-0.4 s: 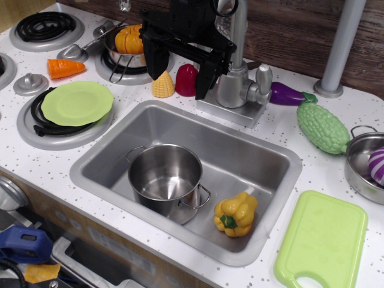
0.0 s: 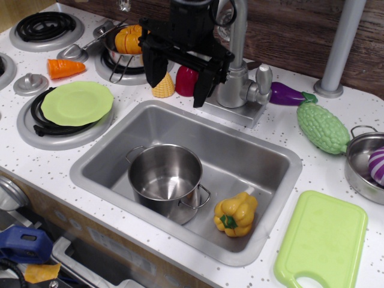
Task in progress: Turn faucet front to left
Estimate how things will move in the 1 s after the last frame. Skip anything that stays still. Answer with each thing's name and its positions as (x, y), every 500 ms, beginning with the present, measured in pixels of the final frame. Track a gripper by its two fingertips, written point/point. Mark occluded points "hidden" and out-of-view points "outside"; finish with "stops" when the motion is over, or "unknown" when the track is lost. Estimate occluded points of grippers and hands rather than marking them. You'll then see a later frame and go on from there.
black robot gripper: (153, 86)/(197, 107) (156, 79)/(199, 100) (160, 59)/(202, 78)

